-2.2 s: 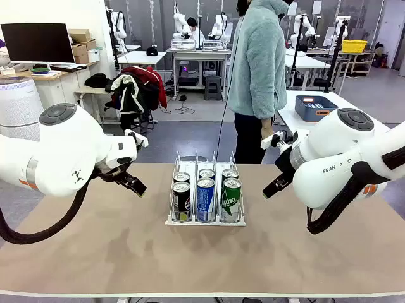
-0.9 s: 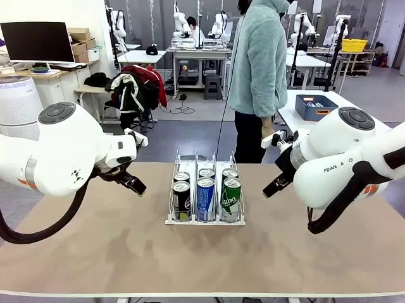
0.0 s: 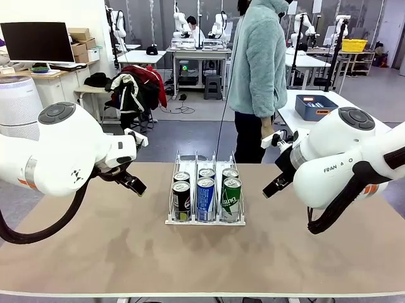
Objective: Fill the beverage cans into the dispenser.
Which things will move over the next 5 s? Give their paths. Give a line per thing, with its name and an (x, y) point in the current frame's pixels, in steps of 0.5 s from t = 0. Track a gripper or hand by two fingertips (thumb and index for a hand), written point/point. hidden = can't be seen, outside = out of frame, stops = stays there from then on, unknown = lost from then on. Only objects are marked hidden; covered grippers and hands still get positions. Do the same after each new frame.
robot's left gripper: (141, 193)/(121, 181) (141, 193)/(121, 181) (141, 193)/(121, 181) (141, 193)/(121, 181) (141, 193)/(121, 181) (141, 193)/(121, 181) (141, 193)/(121, 181) (141, 193)/(121, 181) (141, 193)/(121, 181) (151, 194)/(131, 181) (131, 172)/(119, 159)
robot's right gripper: (286, 181)/(267, 194) (286, 181)/(267, 194) (286, 181)/(267, 194) (286, 181)/(267, 194) (286, 181)/(267, 194) (286, 181)/(267, 194) (286, 181)/(267, 194) (286, 181)/(267, 194) (286, 181)/(267, 194) (283, 180)/(265, 193) (291, 158)/(274, 166)

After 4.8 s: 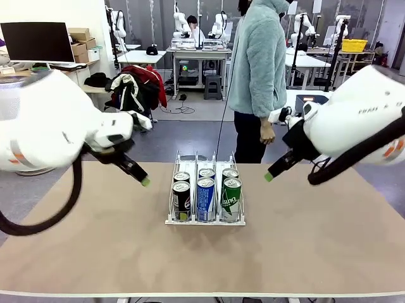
robot's left gripper: (146, 184)/(130, 171) (115, 155)/(108, 144) (113, 151)/(105, 139) (109, 114)/(104, 108) (93, 63)/(92, 58) (95, 56)/(91, 51) (92, 64)/(88, 62) (90, 68)/(86, 68) stops
robot's right gripper: (285, 167)/(268, 177) (299, 143)/(286, 149) (303, 138)/(289, 145) (306, 104)/(293, 106) (317, 55)/(306, 53) (319, 45)/(308, 44) (319, 48)/(308, 46) (322, 54)/(311, 52) stops

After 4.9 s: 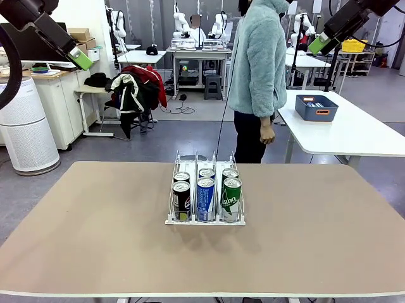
blue plastic basket: (316, 108) (316, 108) (316, 108) (304, 105) (292, 102) (256, 108) (220, 115) (208, 119) (196, 123) (195, 121) (201, 118)
black Pepsi can: hidden hidden hidden hidden (280, 99) hidden hidden hidden (190, 120) (192, 117) (195, 112)
blue beverage can: (315, 108) (315, 108) hidden hidden (289, 101) hidden hidden hidden hidden hidden hidden
hand on the left: (274, 139)/(270, 142) (282, 119)/(278, 126) (323, 107)/(329, 112) (299, 103)/(301, 109) (275, 98)/(273, 105) (230, 100)/(226, 108) (187, 103)/(182, 113) (174, 108)/(169, 117) (161, 113)/(155, 121) (166, 110)/(160, 118) (194, 99)/(194, 109)
hand on the right: outside outside outside outside (301, 89)/(305, 92) (276, 96)/(283, 98) (248, 103)/(258, 105) (239, 109)/(247, 112) (230, 114)/(237, 119) (230, 110)/(236, 117) (235, 106)/(241, 113)

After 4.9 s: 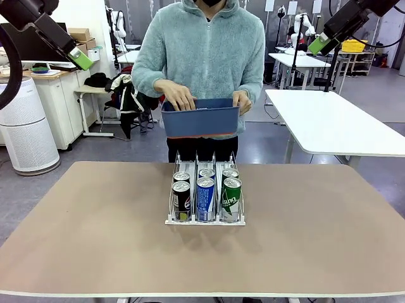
black Pepsi can: (195, 114) (195, 107) (180, 78) (131, 73) (106, 86) (112, 86) (114, 86) (113, 85) (110, 84) stops
blue beverage can: hidden (199, 117) (200, 115) (197, 111) (192, 112) (196, 112) (200, 113) stops
hand on the left: (194, 99)/(194, 109) (194, 97)/(196, 109) (173, 75)/(180, 85) (136, 70)/(127, 83) (121, 81)/(98, 98) (126, 81)/(103, 97) (128, 81)/(105, 97) (127, 81)/(104, 95) (125, 80)/(103, 95) stops
hand on the right: (235, 105)/(241, 113) (235, 108)/(241, 114) (236, 107)/(243, 113) (234, 106)/(241, 112) (231, 108)/(238, 113) (236, 108)/(242, 114) (239, 108)/(244, 115) (240, 109)/(245, 115) stops
robot's left gripper: (90, 68)/(87, 68) (90, 68)/(87, 68) (90, 68)/(87, 68) (90, 68)/(87, 68) (90, 68)/(87, 68) (90, 61)/(84, 57) (97, 68)/(88, 59) (106, 76)/(98, 67) (111, 82)/(102, 73) (112, 84)/(103, 75) (110, 84)/(107, 81)

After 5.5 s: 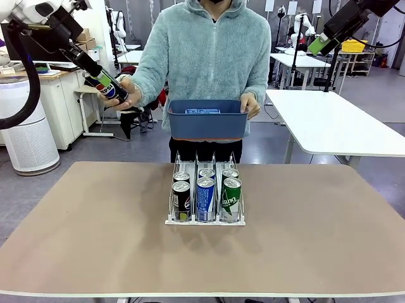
blue plastic basket: (208, 120) (208, 119) (208, 118) (208, 118) (208, 118) (206, 117) (208, 116) (211, 114) (214, 112) stops
black Pepsi can: (106, 85) (107, 83) (107, 83) (107, 83) (107, 83) (107, 85) (107, 85) (107, 87) (97, 108) (87, 133) (89, 141)
blue beverage can: (203, 115) (203, 114) (203, 114) (203, 114) (203, 114) (201, 113) (203, 112) (205, 110) (209, 108) stops
hand on the left: (121, 81)/(99, 96) (122, 80)/(100, 95) (122, 80)/(100, 95) (122, 80)/(100, 95) (122, 80)/(100, 95) (125, 75)/(93, 103) (155, 87)/(136, 111) (180, 98)/(172, 118) (182, 100)/(175, 118) stops
hand on the right: (242, 112)/(249, 117) (242, 111)/(249, 117) (243, 109)/(249, 116) (243, 110)/(249, 117) (242, 110)/(249, 117) (240, 108)/(247, 114) (243, 106)/(250, 113) (246, 104)/(253, 110) stops
robot's left gripper: (109, 84)/(102, 79) (108, 82)/(102, 77) (109, 83)/(102, 77) (109, 83)/(102, 77) (109, 83)/(102, 77) (109, 83)/(102, 78) (109, 83)/(102, 78) (109, 83)/(102, 78) (92, 109)/(88, 104) (89, 132)/(87, 126) (91, 141)/(89, 134)

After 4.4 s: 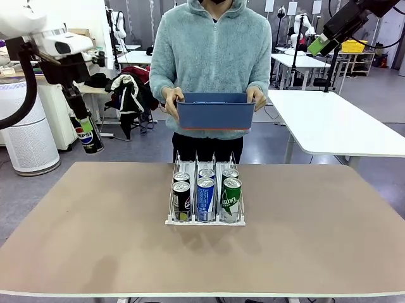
black Pepsi can: (87, 132) (89, 140) (99, 146) (116, 151) (133, 158) (152, 167) (170, 175) (174, 177) (163, 182) (172, 191) (175, 194)
robot's left gripper: (88, 128)/(86, 122) (90, 141)/(88, 134) (91, 141)/(89, 134) (109, 146)/(104, 140) (151, 161)/(143, 156) (153, 163)/(145, 158) (175, 174)/(164, 169) (179, 176)/(168, 169) (169, 181)/(158, 174) (178, 190)/(166, 182) (180, 193)/(168, 184)

